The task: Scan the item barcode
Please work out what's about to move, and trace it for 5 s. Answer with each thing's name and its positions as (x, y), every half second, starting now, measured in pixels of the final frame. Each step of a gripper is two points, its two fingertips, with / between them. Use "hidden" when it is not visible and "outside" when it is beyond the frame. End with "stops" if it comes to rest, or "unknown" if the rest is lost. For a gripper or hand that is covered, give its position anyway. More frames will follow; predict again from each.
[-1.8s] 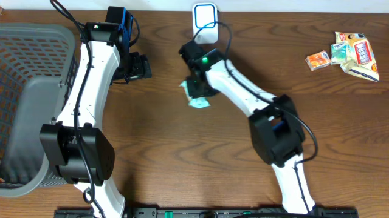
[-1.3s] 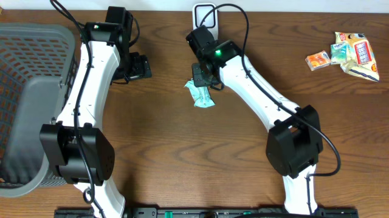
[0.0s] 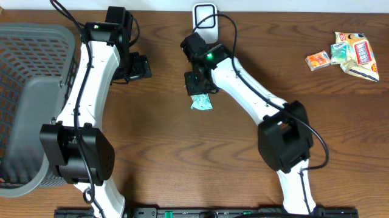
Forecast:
light teal wipes packet: (199, 95) (201, 97) (201, 97) hidden (201, 94) (202, 94) (200, 94) (198, 94) (196, 94) (203, 72) (211, 49)
robot's right gripper: (197, 90)/(197, 90) (199, 99)/(199, 99) (197, 92)/(199, 91) (197, 114)/(197, 114) (221, 107)/(221, 107) (203, 90)/(228, 91) (199, 97)/(217, 107) (202, 94)/(213, 104) (207, 99)/(207, 100) (215, 81)/(215, 81) (225, 47)/(225, 47)

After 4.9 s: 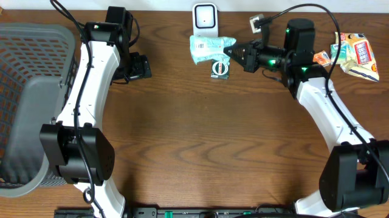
light teal wipes packet: (211, 49) (211, 50) (212, 50) (229, 64) hidden hidden hidden hidden (261, 102) (251, 96) (236, 88)
robot's right gripper: (225, 49)/(225, 49) (225, 48)/(225, 48) (226, 51)/(226, 51) (238, 65)/(238, 65) (270, 83)/(270, 83) (261, 92)/(261, 92) (244, 99)/(247, 98) (228, 100)/(247, 93) (237, 110)/(255, 103) (253, 105)/(253, 105) (227, 87)/(227, 87)

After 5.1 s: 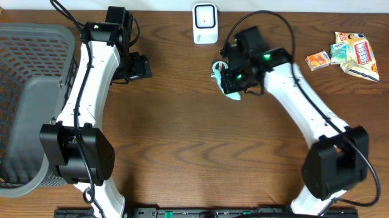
light teal wipes packet: (227, 84) (215, 103) (217, 115) (222, 117) (222, 117) (221, 117) (220, 116) (219, 114) (219, 113) (218, 110) (214, 87)
robot's right gripper: (222, 85)/(222, 85) (210, 101)/(210, 101) (229, 101)/(233, 103) (227, 98)/(236, 102) (220, 119)/(229, 119) (222, 117)/(231, 117) (214, 94)/(225, 93) (220, 114)/(233, 114) (220, 114)/(233, 115) (220, 114)/(220, 114) (218, 87)/(218, 87)

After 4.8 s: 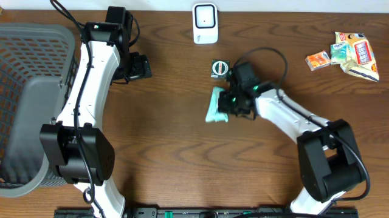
light teal wipes packet: (218, 105) (208, 59) (199, 12) (210, 14) (212, 15) (229, 22) (256, 32) (289, 42) (321, 51) (334, 55) (334, 55)
robot's right gripper: (220, 107)/(220, 107) (212, 68)/(212, 68) (203, 10)/(203, 10) (214, 19)/(214, 19) (217, 17)/(217, 17) (218, 23)/(218, 23) (309, 27)/(309, 27) (342, 39)/(348, 41) (333, 39)/(346, 43) (267, 36)/(281, 41) (218, 59)/(237, 60)

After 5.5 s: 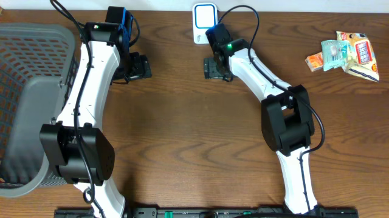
small dark green box with white circle: hidden hidden (232, 69) hidden hidden hidden hidden (229, 73) (226, 74) (224, 74) (223, 76)
robot's right gripper: (211, 72)/(234, 71) (222, 78)/(241, 78) (230, 59)/(249, 61) (218, 51)/(244, 45) (218, 70)/(239, 56) (218, 81)/(236, 70) (213, 69)/(235, 60) (217, 75)/(237, 65) (211, 75)/(228, 66) (214, 75)/(229, 67) (215, 74)/(228, 68)

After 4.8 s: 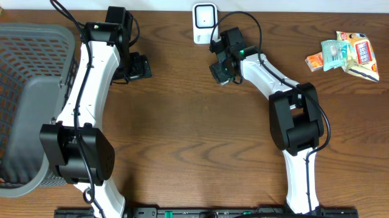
small dark green box with white circle: (224, 74) (221, 78) (218, 67) (213, 57) (203, 64) (202, 75) (212, 64) (212, 64) (212, 64) (213, 66) (214, 67)
robot's right gripper: (214, 74)/(228, 68) (210, 76)/(223, 72) (205, 66)/(214, 67) (207, 44)/(208, 46) (201, 45)/(201, 47) (198, 46)/(199, 49) (199, 52)/(211, 56) (210, 50)/(228, 53) (206, 60)/(225, 61) (215, 65)/(234, 66) (211, 53)/(229, 52)

